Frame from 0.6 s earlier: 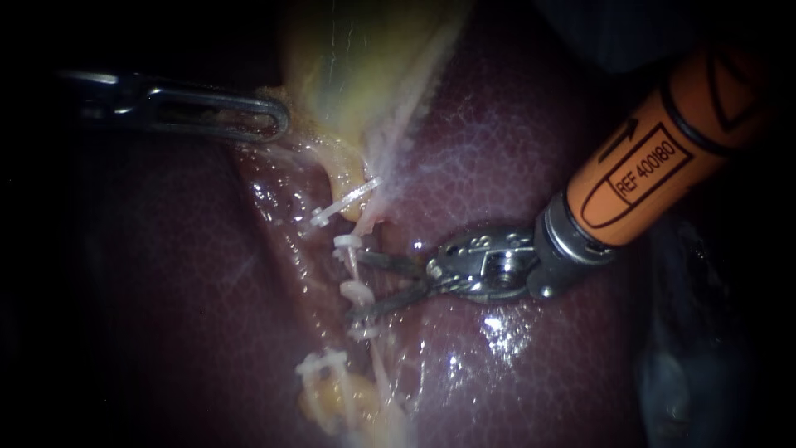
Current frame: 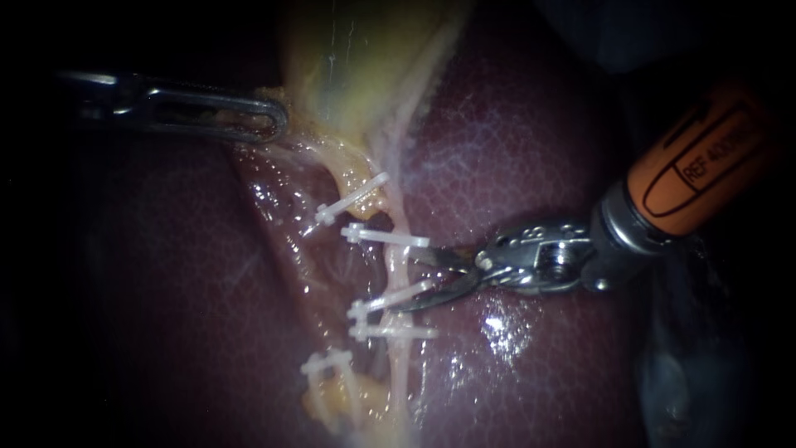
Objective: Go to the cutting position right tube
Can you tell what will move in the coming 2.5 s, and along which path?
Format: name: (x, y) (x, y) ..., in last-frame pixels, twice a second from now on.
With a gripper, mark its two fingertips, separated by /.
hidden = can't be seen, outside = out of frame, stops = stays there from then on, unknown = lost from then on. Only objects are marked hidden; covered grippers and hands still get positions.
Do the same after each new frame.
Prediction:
white surgical clip: (386, 238) (379, 256) (378, 259) (375, 257) stops
white surgical clip: (391, 299) (385, 308) (386, 309) (381, 308) stops
right gripper: (398, 250)/(374, 312) (409, 240)/(398, 288) (403, 266)/(391, 297) (369, 274)/(366, 299) (330, 275)/(343, 302) (315, 274)/(340, 309)

